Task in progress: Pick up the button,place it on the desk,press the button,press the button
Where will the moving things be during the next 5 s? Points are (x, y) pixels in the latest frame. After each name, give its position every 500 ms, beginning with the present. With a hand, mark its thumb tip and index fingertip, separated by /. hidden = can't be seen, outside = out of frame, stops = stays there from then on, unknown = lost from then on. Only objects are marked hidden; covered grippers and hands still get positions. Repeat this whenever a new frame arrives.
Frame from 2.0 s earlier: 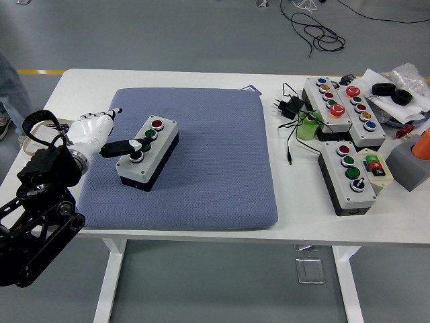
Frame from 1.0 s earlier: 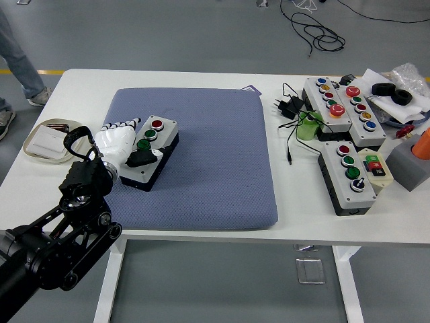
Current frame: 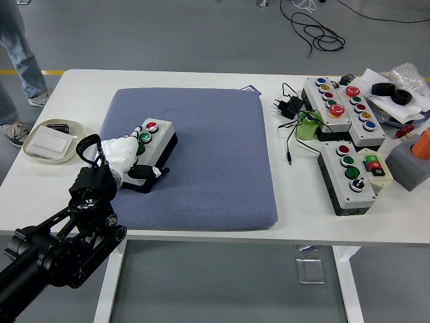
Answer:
grey push-button box: (146, 155) (147, 153) (152, 157) (166, 160) (178, 169) (182, 175) (186, 176) (191, 176) stops
white and black robot hand: (168, 170)/(141, 128) (160, 155)/(137, 127) (165, 161)/(143, 134) (175, 167)/(165, 134) (184, 180)/(185, 144) (187, 188)/(192, 151) (187, 185)/(199, 146) (182, 181)/(201, 130) (190, 154)/(203, 97) (209, 152)/(203, 124) (211, 162)/(203, 153)

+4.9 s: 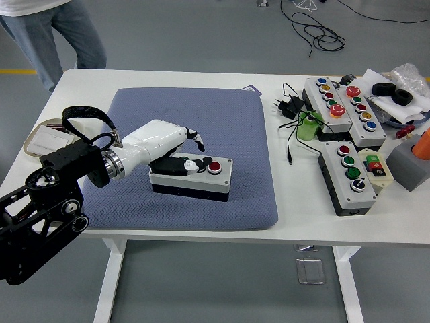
white and black robot hand: (211, 159)/(203, 150) (211, 170)/(203, 161) (209, 174)/(200, 164) (210, 158)/(202, 148) (227, 168)/(221, 157) (222, 174)/(215, 163) (221, 179)/(214, 167) (200, 113)/(195, 103) (141, 70)/(143, 66) (74, 69)/(89, 71) (40, 71)/(61, 74)

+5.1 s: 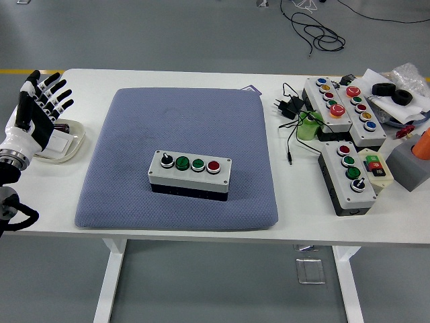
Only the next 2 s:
white and black robot hand: (38, 71)/(59, 74) (32, 68)/(52, 70) (31, 69)/(51, 71) (28, 69)/(49, 71) (26, 67)/(46, 69)

